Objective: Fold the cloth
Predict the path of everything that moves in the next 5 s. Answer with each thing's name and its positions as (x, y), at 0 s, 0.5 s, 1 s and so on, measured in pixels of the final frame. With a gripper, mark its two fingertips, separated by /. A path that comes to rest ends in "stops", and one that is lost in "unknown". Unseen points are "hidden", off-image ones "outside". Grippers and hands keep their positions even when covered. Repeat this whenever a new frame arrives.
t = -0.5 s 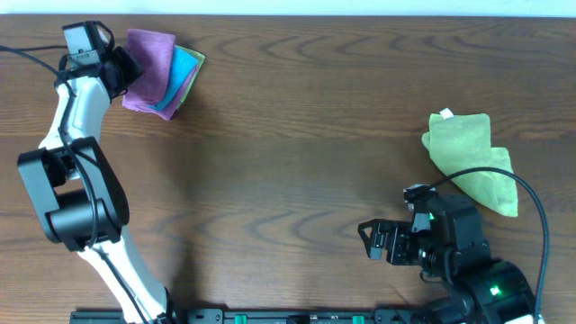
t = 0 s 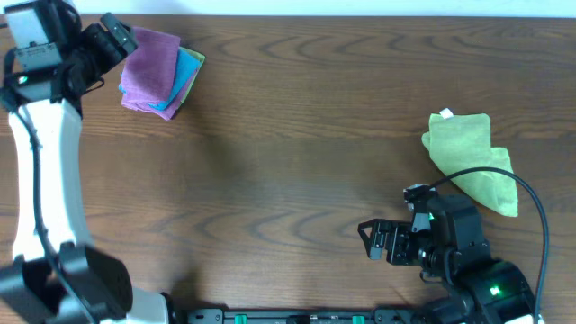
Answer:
robot's left gripper: (97, 55)/(130, 28) (100, 123)/(140, 95) (96, 165)/(142, 139) (124, 212)/(168, 196) (144, 224)/(187, 217) (152, 226)/(195, 224) (158, 228)/(200, 231) stops
robot's right gripper: (360, 228)/(400, 230) (360, 228)/(400, 230) (360, 228)/(400, 231) (360, 229)/(400, 231) (360, 229)/(400, 231) (360, 229)/(400, 231) (360, 229)/(400, 231) (360, 229)/(400, 231) (360, 229)/(400, 231) (397, 215)/(445, 220) (417, 222)/(463, 234)

